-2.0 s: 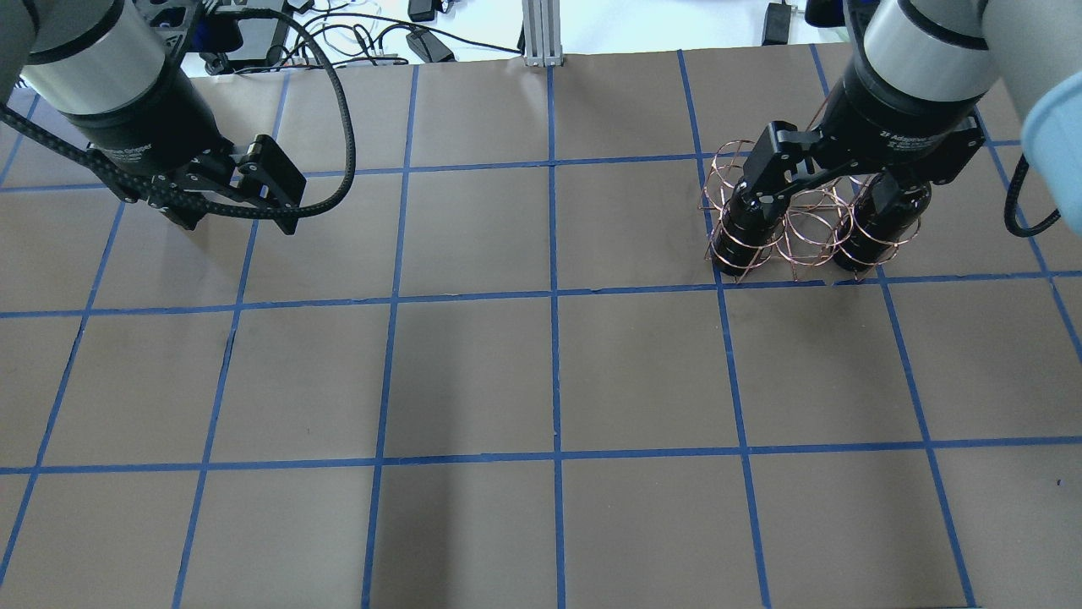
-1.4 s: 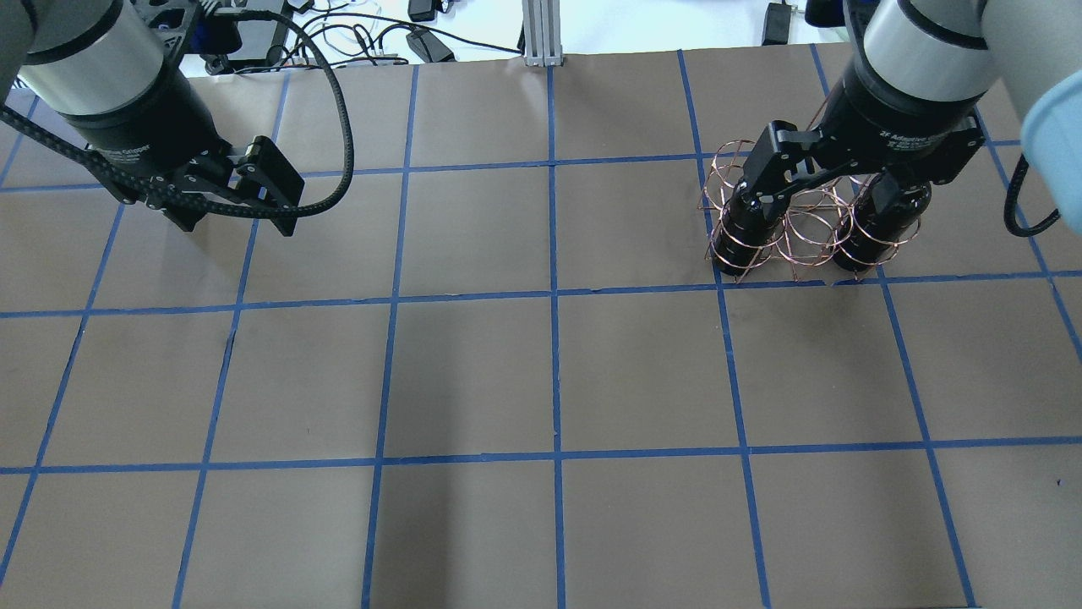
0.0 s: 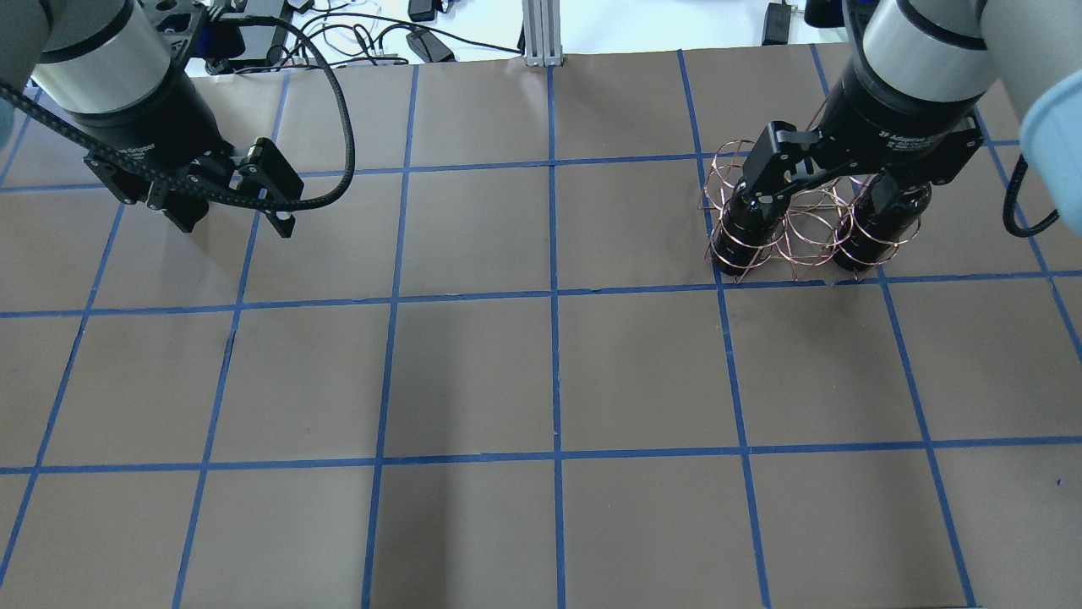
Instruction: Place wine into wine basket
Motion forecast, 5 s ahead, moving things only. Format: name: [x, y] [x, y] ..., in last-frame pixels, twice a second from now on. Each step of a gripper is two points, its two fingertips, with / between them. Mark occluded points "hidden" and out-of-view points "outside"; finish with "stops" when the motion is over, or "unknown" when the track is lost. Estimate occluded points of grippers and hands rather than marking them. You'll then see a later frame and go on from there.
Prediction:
dark wine bottle: [151, 173] [151, 173] [151, 173] [151, 173] [151, 173] [151, 173] [151, 173] [151, 173] [151, 173] [163, 173] [203, 175]
robot's left gripper: [196, 232]/[286, 236] [177, 230]/[267, 234] [73, 191]/[156, 197] outside/[76, 143] [11, 123]/[79, 129] [50, 118]/[111, 122] [62, 119]/[116, 122] [68, 116]/[119, 118] [81, 120]/[125, 121] [99, 129]/[120, 129] [104, 126]/[124, 126]

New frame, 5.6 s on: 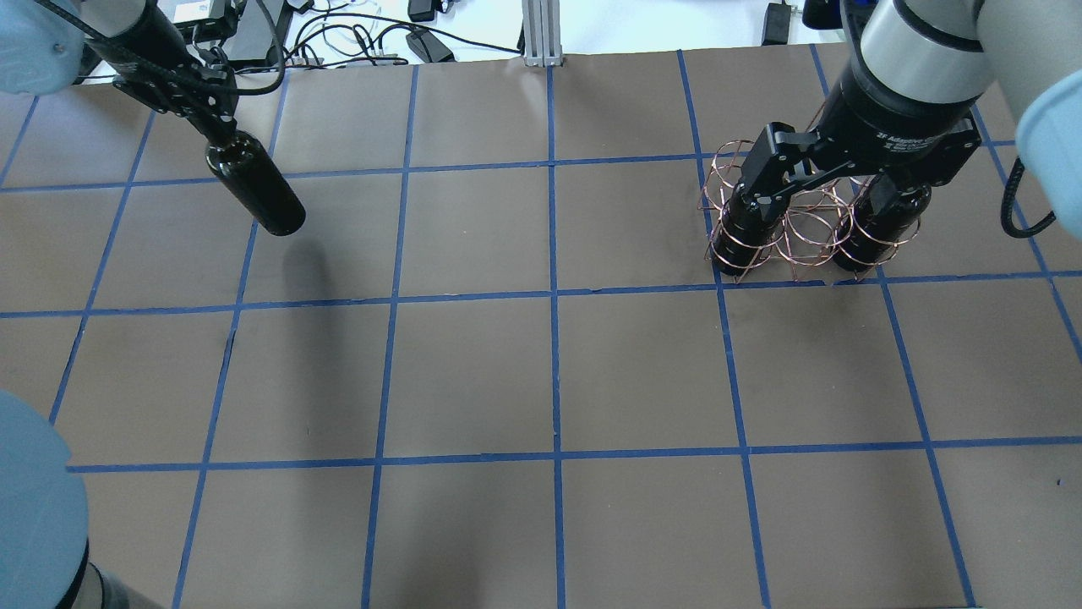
dark wine bottle: [252, 178] [347, 222] [422, 265] [453, 282] [459, 291] [465, 300] stops
robot's left gripper: [208, 128]/[231, 129] [310, 173]/[334, 173] [400, 224]/[425, 223] [429, 243]/[454, 243] [430, 256]/[455, 256] [427, 258]/[469, 257] [382, 221]/[457, 216] [254, 162]/[336, 153] [150, 164]/[238, 158] [98, 194]/[191, 190] [85, 198]/[178, 196]
robot's right gripper: [758, 220]/[858, 217] [758, 220]/[858, 218] [758, 220]/[858, 218] [758, 221]/[858, 218] [758, 221]/[858, 218] [758, 221]/[858, 218] [758, 219]/[858, 216] [742, 185]/[836, 180] [736, 235]/[827, 229] [757, 233]/[855, 226] [755, 224]/[855, 217]

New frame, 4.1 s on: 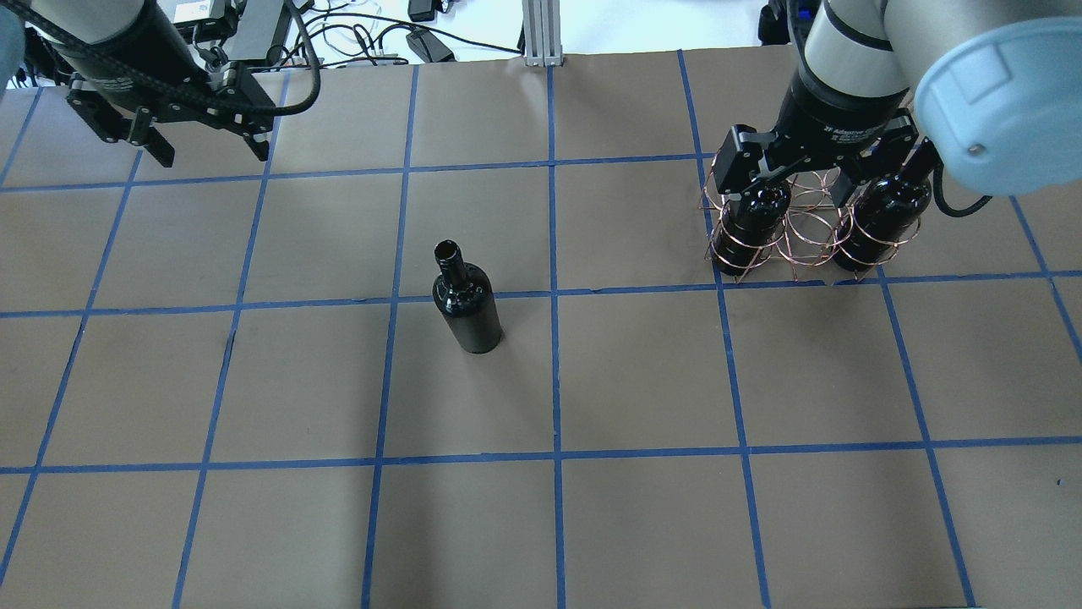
robot's left gripper: [137, 168]/[226, 162] [96, 196]/[190, 192] [83, 198]/[176, 197] [79, 200]/[172, 199] [80, 203]/[173, 202] [80, 205]/[172, 204] [74, 208]/[166, 206] stops
robot's right gripper: [739, 241]/[832, 234] [758, 230]/[856, 223] [754, 223]/[853, 217] [737, 220]/[835, 217] [580, 198]/[672, 207] [425, 237]/[509, 249] [398, 274]/[478, 285] [401, 277]/[476, 287] [415, 270]/[484, 277] [419, 269]/[479, 275] [427, 275]/[469, 279]

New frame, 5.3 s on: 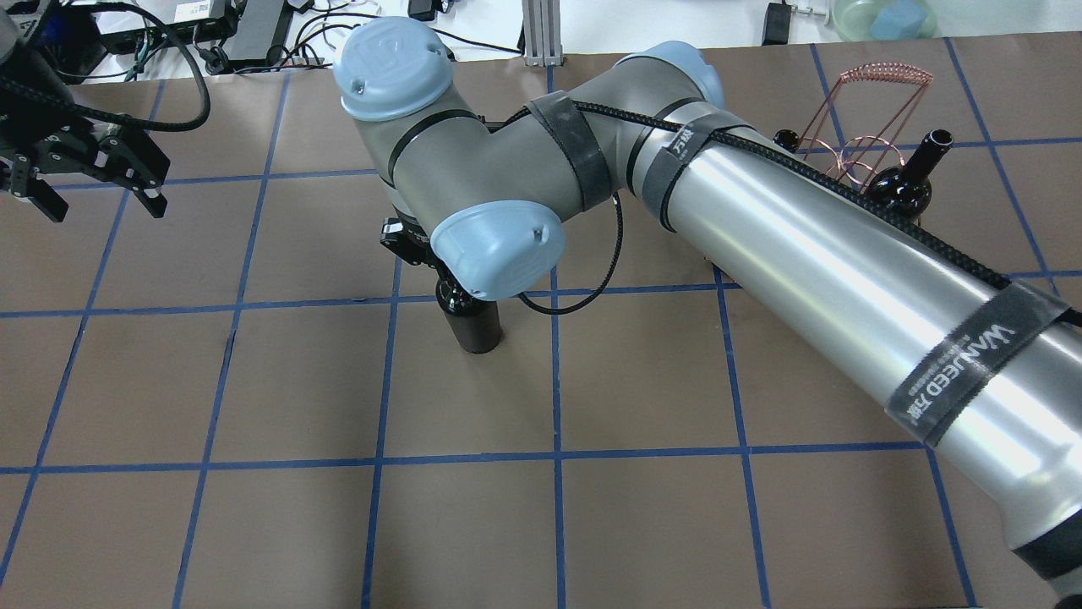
dark wine bottle: [468, 303] [504, 286] [627, 262] [810, 233] [873, 214] [886, 174] [869, 152] [856, 153] [851, 157] [849, 161] [845, 167]
robot's left gripper: [66, 215]/[159, 211] [67, 215]/[159, 211] [67, 215]/[159, 211] [70, 215]/[162, 211] [109, 212]/[199, 207] [156, 207]/[247, 202] [200, 224]/[292, 219] stops
robot's right gripper: [433, 275]/[464, 279] [450, 258]/[478, 262] [608, 215]/[640, 216] [800, 186]/[837, 182] [892, 161]/[928, 157] [890, 131]/[923, 128] [872, 108]/[903, 107] [861, 115]/[890, 113] [855, 117]/[884, 115] [854, 122]/[883, 120] [850, 126]/[878, 124]

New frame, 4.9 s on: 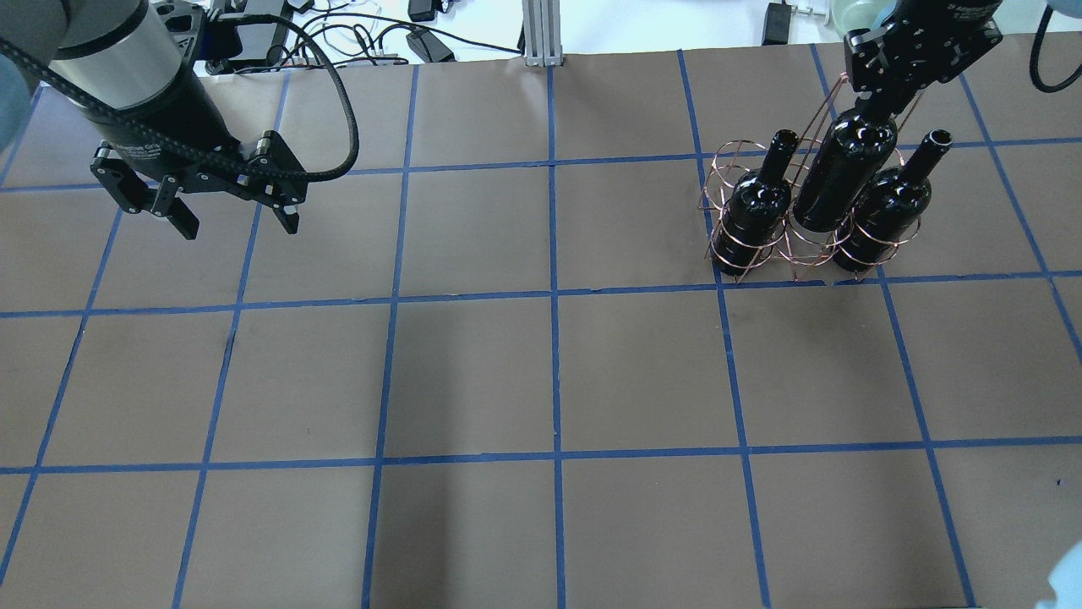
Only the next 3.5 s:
dark wine bottle: [845, 166] [841, 175] [834, 188] [826, 201] [823, 211] stops
robot's right gripper: [851, 124]/[880, 122] [845, 134]/[873, 132] [829, 159]/[855, 157] [818, 172]/[842, 170] [814, 178]/[839, 176] [809, 153]/[872, 147] [778, 127]/[868, 119] [673, 173]/[766, 165]

